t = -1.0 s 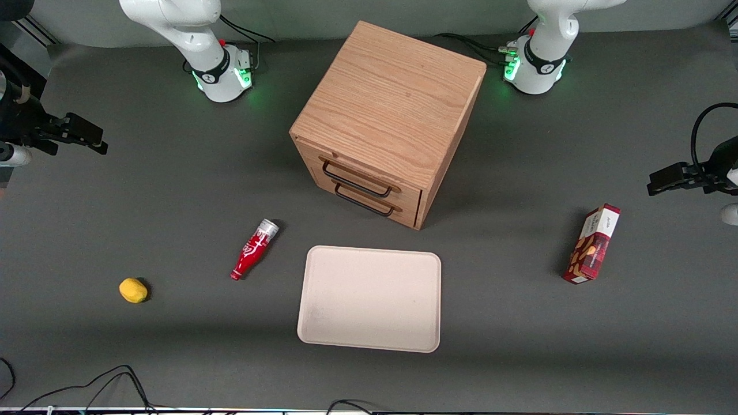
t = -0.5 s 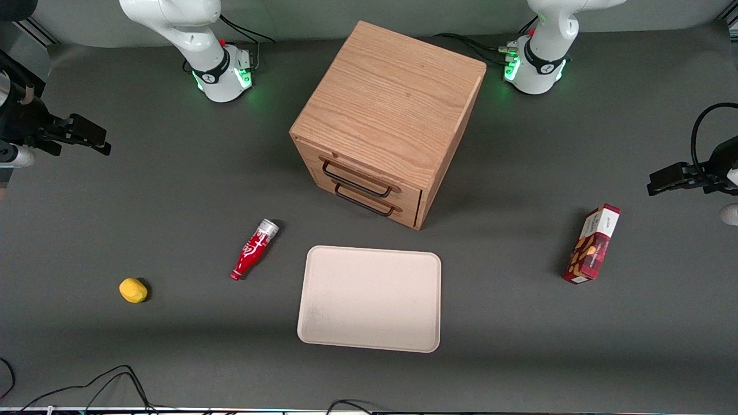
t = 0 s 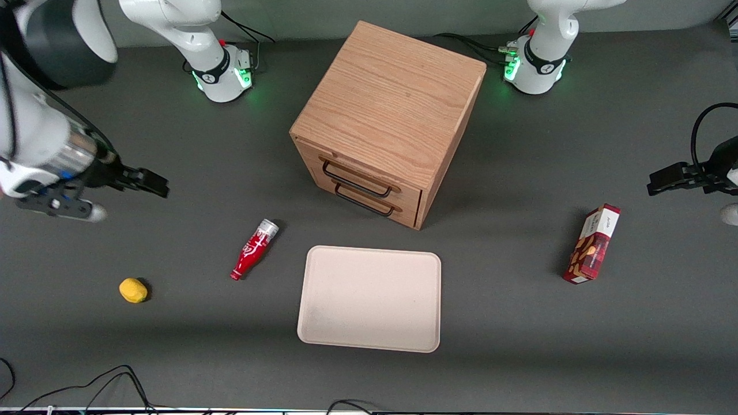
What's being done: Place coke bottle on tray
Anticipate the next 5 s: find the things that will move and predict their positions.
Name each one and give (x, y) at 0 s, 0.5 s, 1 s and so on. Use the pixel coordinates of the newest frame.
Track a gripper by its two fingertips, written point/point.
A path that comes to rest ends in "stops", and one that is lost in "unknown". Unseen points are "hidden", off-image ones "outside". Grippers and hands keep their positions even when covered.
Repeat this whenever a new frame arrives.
red coke bottle: (255, 248) (255, 248) (255, 248) (255, 248) (256, 250) (246, 256) (217, 269) (261, 287) (300, 299) (318, 303) (324, 303)
gripper: (128, 187)/(167, 194) (203, 217)/(234, 229) (234, 230)/(259, 245) (246, 241)/(269, 256) (252, 246)/(265, 255) (248, 249)/(261, 258) (211, 263)/(229, 272) (239, 280)/(260, 286) (293, 301)/(313, 302) (313, 302)/(331, 303) (311, 303)/(336, 305)

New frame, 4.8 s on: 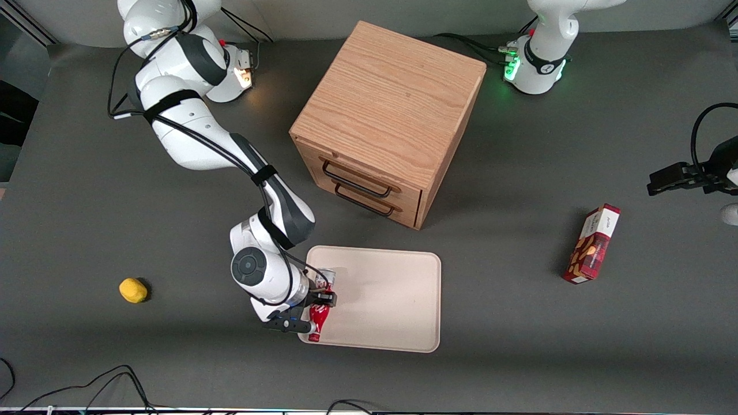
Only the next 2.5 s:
red coke bottle: (322, 303) (327, 303) (333, 304) (337, 304) stops
gripper: (314, 302)/(332, 304) (310, 303)/(339, 307) (282, 305)/(314, 309) (156, 277)/(194, 282) (104, 235)/(145, 238) (97, 177)/(138, 181)

